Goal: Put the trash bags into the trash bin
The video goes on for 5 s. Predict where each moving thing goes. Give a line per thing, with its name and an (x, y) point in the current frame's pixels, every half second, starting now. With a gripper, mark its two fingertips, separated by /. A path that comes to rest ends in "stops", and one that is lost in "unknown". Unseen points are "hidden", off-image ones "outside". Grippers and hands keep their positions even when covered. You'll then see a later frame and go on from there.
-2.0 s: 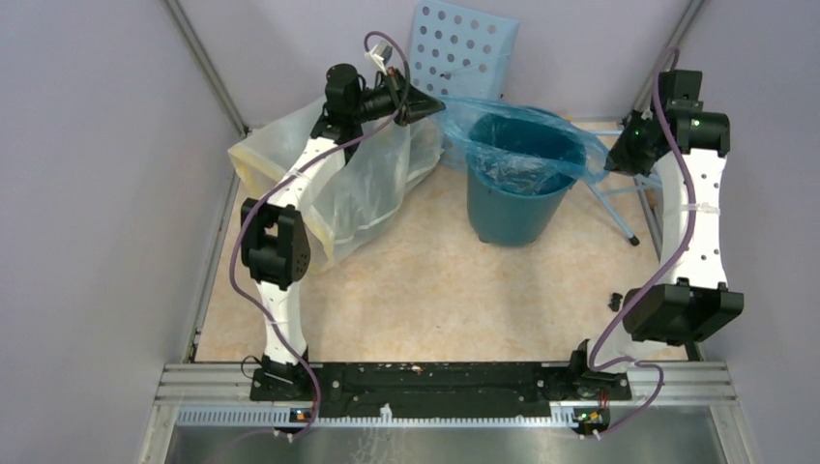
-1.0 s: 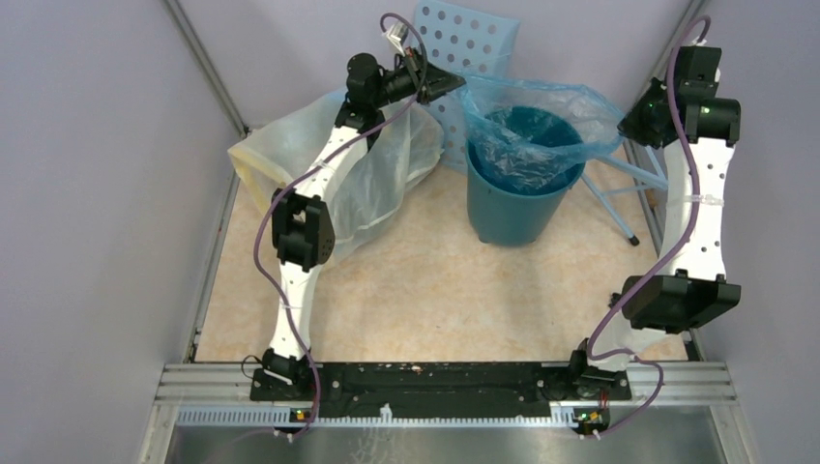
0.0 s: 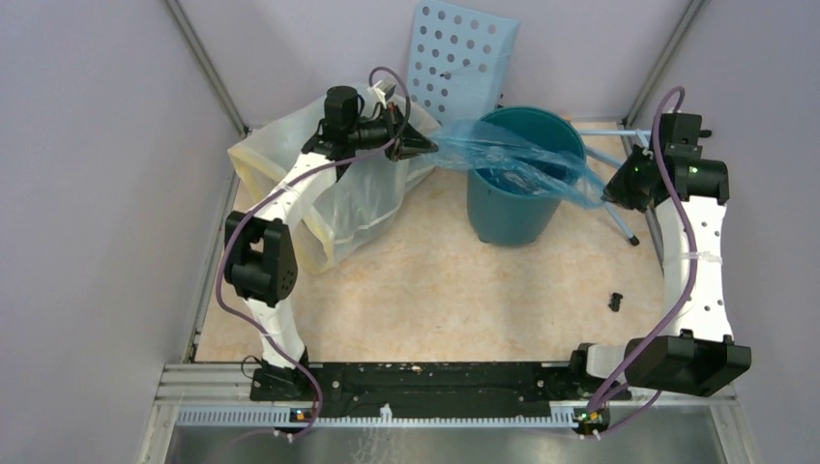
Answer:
robot's left gripper: (437, 146)/(437, 146) (423, 165)/(423, 165) (421, 157)/(421, 157) (430, 166)/(430, 166) (430, 175)/(430, 175) (424, 176)/(424, 176) (430, 165)/(430, 165) (443, 158)/(443, 158) (449, 158)/(449, 158) stops
robot's right gripper: (606, 197)/(606, 197) (608, 209)/(608, 209) (608, 187)/(614, 191) (585, 190)/(598, 201) (571, 184)/(586, 200) (567, 218)/(567, 218) (576, 186)/(597, 202) (591, 164)/(615, 178) (526, 152)/(552, 144) (501, 169)/(521, 148) (516, 150)/(516, 150)

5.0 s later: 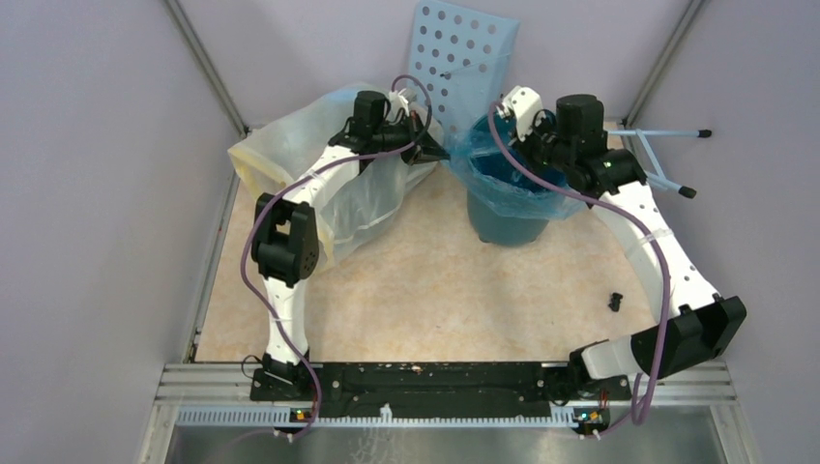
teal trash bin: (523, 174) (523, 174) (523, 174) (528, 177) (528, 181) (528, 181) (528, 181) (528, 181) (527, 182) (521, 191) (521, 192)
robot's left gripper: (450, 156)/(450, 156) (459, 153)/(459, 153) (466, 152)/(466, 152) (474, 151)/(474, 151) (475, 154)/(475, 153) (452, 155)/(459, 150) (457, 125)/(476, 123) (460, 140)/(480, 143) (471, 145)/(475, 145) stops
robot's right gripper: (516, 150)/(516, 149) (532, 112)/(532, 112) (535, 101)/(536, 101) (551, 109)/(551, 109) (557, 118)/(566, 118) (583, 99)/(607, 103) (555, 140)/(578, 139) (576, 151)/(576, 150) (602, 151)/(602, 151) (584, 188)/(584, 188) (568, 213)/(576, 218)

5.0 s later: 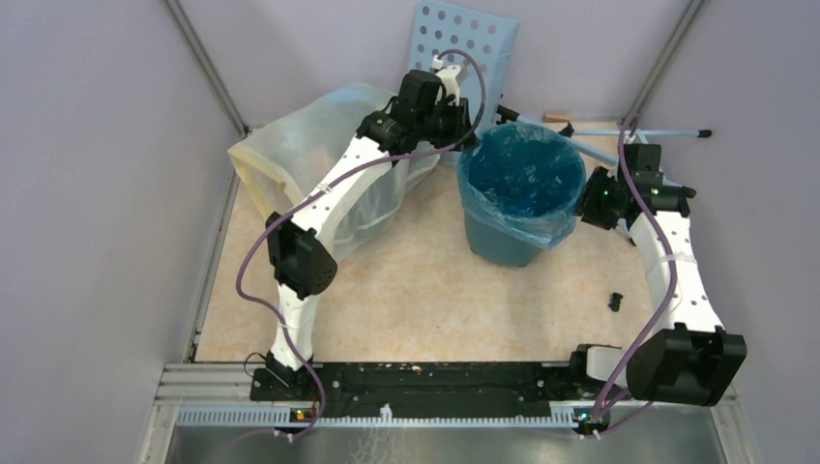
robot's left gripper: (470, 142)/(477, 143) (442, 135)/(458, 134) (430, 205)/(443, 201) (452, 207)/(464, 201) (459, 221)/(471, 216) (453, 223)/(467, 220) (451, 224)/(465, 221) (443, 217)/(458, 215) (425, 204)/(441, 204) (395, 184)/(423, 189) (374, 178)/(406, 185)
robot's right gripper: (571, 211)/(582, 217) (605, 170)/(619, 175) (542, 164)/(543, 164) (515, 186)/(515, 186) (509, 217)/(509, 217) (508, 234)/(508, 234) (502, 247)/(502, 247) (500, 251)/(500, 251) (510, 224)/(510, 224) (496, 169)/(530, 164) (476, 201)/(492, 192)

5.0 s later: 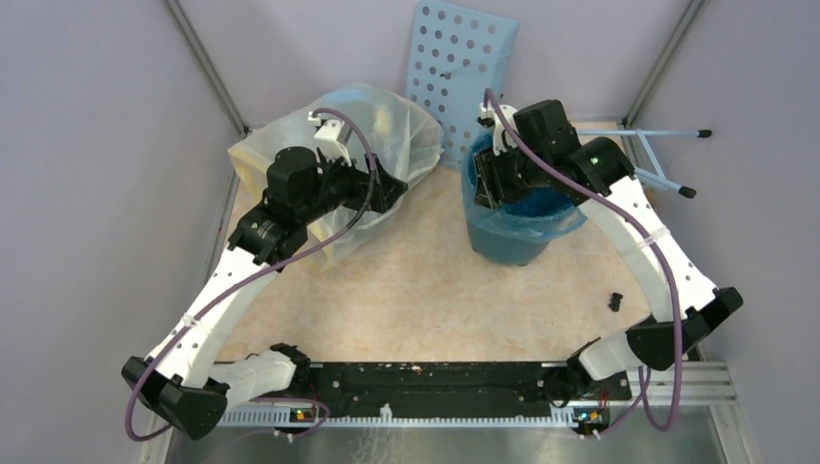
blue trash bag: (525, 185) (525, 183) (525, 174) (520, 170) (515, 170) (493, 166) (470, 168) stops
teal trash bin: (524, 192) (524, 191) (523, 183) (517, 179) (513, 179) (490, 177) (469, 178) stops
robot's left gripper: (374, 178)/(406, 185) (361, 179)/(395, 187) (354, 182)/(389, 189) (346, 184)/(382, 191) (347, 187)/(382, 194) (339, 188)/(376, 193) (344, 193)/(379, 198) (339, 219)/(373, 226) (330, 248)/(364, 250) (302, 242)/(337, 241) (301, 239)/(334, 239)
robot's right gripper: (476, 201)/(492, 193) (480, 205)/(484, 203) (475, 179)/(476, 178) (457, 176)/(480, 162) (469, 180)/(472, 178) (439, 171)/(439, 171) (404, 184)/(423, 171) (480, 200)/(517, 183) (520, 242)/(560, 237) (544, 234)/(583, 243) (552, 230)/(589, 237)

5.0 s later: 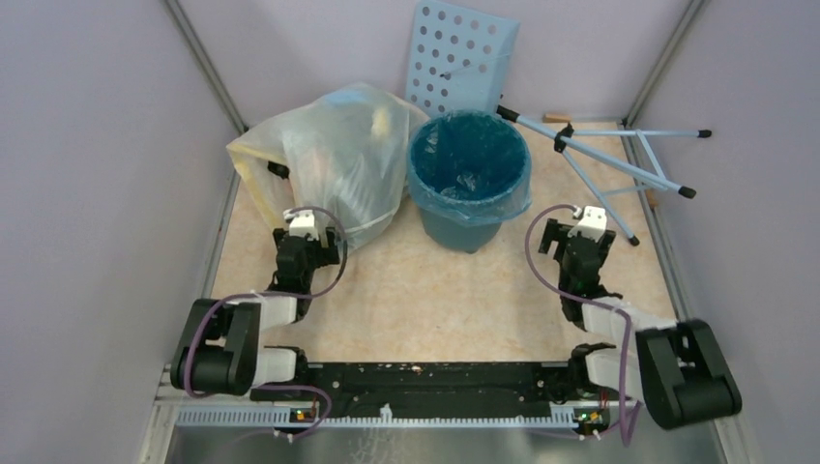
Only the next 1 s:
robot's left gripper: (300, 241)/(333, 240) (306, 225)/(338, 229) (307, 224)/(339, 228)

